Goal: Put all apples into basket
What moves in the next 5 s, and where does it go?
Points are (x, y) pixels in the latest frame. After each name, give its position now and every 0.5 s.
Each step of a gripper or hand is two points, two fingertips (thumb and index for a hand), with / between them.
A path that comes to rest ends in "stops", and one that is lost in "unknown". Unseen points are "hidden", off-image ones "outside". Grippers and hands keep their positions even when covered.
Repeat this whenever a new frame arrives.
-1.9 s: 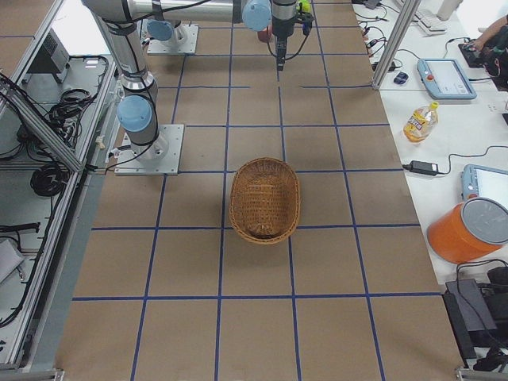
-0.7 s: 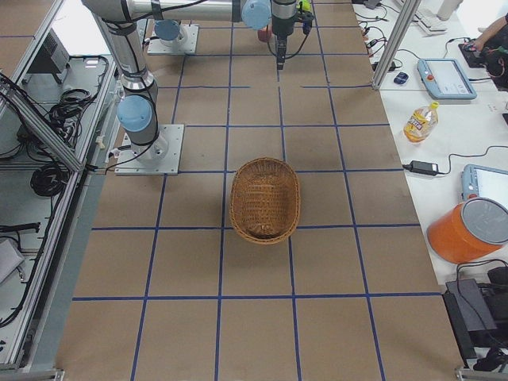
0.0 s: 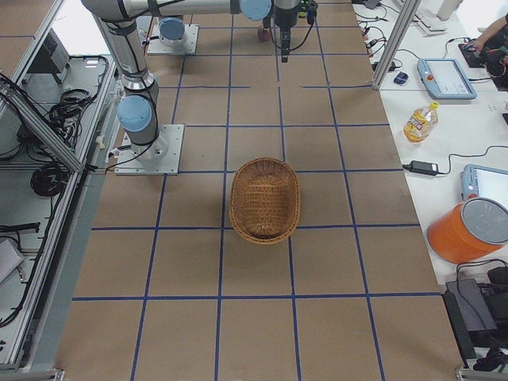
red-yellow apple: (264, 33) (271, 44) (278, 56) (282, 64) (281, 70) (280, 77) (280, 80) (280, 80) (280, 80) (288, 83) (296, 86)
dark red apple: hidden hidden hidden hidden hidden hidden hidden hidden (265, 6) (270, 5) (275, 4)
robot's left gripper: (264, 25)/(264, 34) (266, 29)/(267, 36) (277, 42)/(280, 49) (278, 72)/(283, 79) (284, 68)/(289, 78) (292, 17)/(295, 26) outside/(278, 1) (272, 1)/(270, 7) (267, 6)/(266, 11) stops
robot's right gripper: (284, 47)/(284, 62) (283, 42)/(285, 58) (282, 43)/(284, 58) (282, 43)/(284, 59) (281, 44)/(283, 60) (282, 46)/(283, 61) (287, 54)/(287, 68) (280, 65)/(280, 78) (278, 72)/(279, 85) (279, 75)/(280, 86) (291, 70)/(292, 81)

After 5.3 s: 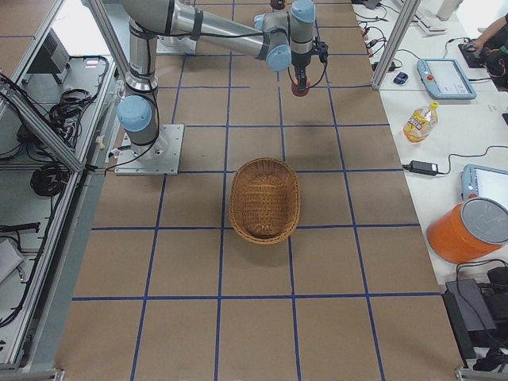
red-yellow apple: (300, 87) (292, 146) (284, 202) (278, 212) (272, 222) (270, 226) stops
dark red apple: (278, 3) (283, 33) (288, 61) (287, 67) (286, 73) stops
robot's left gripper: (279, 5)/(278, 9) (285, 33)/(289, 38) (287, 62)/(293, 68) (284, 76)/(289, 84) (291, 66)/(297, 72) (297, 27)/(302, 33) outside/(301, 6) outside/(315, 3) outside/(311, 7) (307, 5)/(307, 13) (301, 6)/(301, 13)
robot's right gripper: (298, 80)/(300, 92) (301, 133)/(306, 148) (281, 195)/(288, 214) (269, 217)/(275, 237) (270, 203)/(277, 227) (285, 136)/(290, 158) (291, 80)/(291, 97) (291, 65)/(288, 80) (288, 69)/(286, 83) (288, 71)/(286, 85) (285, 65)/(283, 79)

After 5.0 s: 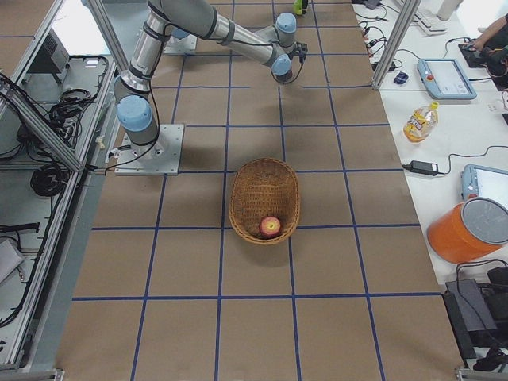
dark red apple: (284, 75) (287, 73) (298, 79) (306, 111) (298, 146) (282, 179) (273, 199) (274, 204) (272, 206) (269, 206) (268, 206)
green apple: (300, 7) (301, 4) (295, 11) (291, 25) (289, 34) (288, 41) (288, 50) (289, 62) hidden hidden hidden
robot's left gripper: (301, 6)/(301, 13) (303, 3)/(304, 9) (296, 16)/(299, 20) (291, 29)/(295, 34) (290, 39)/(294, 45) (288, 44)/(293, 50) (291, 48)/(296, 54) (291, 63)/(296, 69) (289, 68)/(297, 76) (303, 22)/(308, 29) outside
robot's right gripper: (285, 65)/(283, 79) (287, 65)/(286, 78) (299, 72)/(299, 85) (309, 106)/(313, 120) (293, 158)/(299, 175) (273, 181)/(282, 199) (269, 191)/(279, 211) (272, 177)/(282, 197) (281, 125)/(289, 142) (287, 88)/(290, 104) (297, 67)/(296, 82)

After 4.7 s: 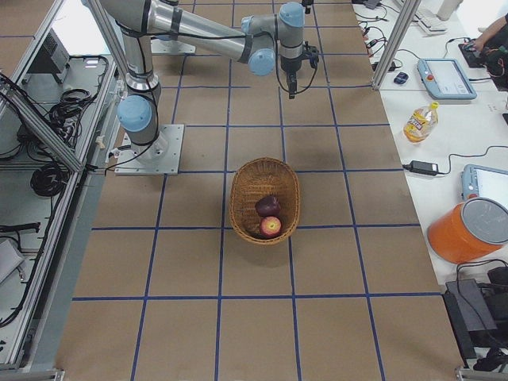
green apple: hidden hidden hidden (302, 59) (295, 58) (291, 57) (293, 56) (294, 54) (292, 77) (290, 106) (287, 136)
robot's left gripper: outside/(303, 6) outside outside outside outside outside stops
robot's right gripper: (292, 78)/(293, 93) (297, 59)/(296, 74) (298, 49)/(295, 64) (299, 48)/(296, 62) (301, 49)/(298, 63) (298, 49)/(296, 63) (295, 51)/(293, 64) (296, 52)/(295, 63) (304, 61)/(304, 72) (302, 88)/(305, 101) (291, 134)/(295, 150)

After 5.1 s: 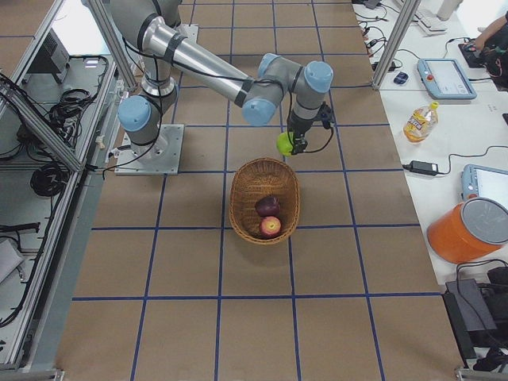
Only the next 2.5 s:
green apple: (287, 144) (284, 160) (281, 175) (280, 183) stops
human hand: (474, 50)/(468, 48) (458, 39)/(450, 35) (443, 27)/(433, 22) (434, 22)/(423, 15) (433, 22)/(421, 15) outside
robot's right gripper: (285, 147)/(289, 163) (271, 160)/(276, 180) (280, 128)/(285, 149) (280, 71)/(282, 89) (280, 52)/(279, 68) (280, 51)/(280, 68)

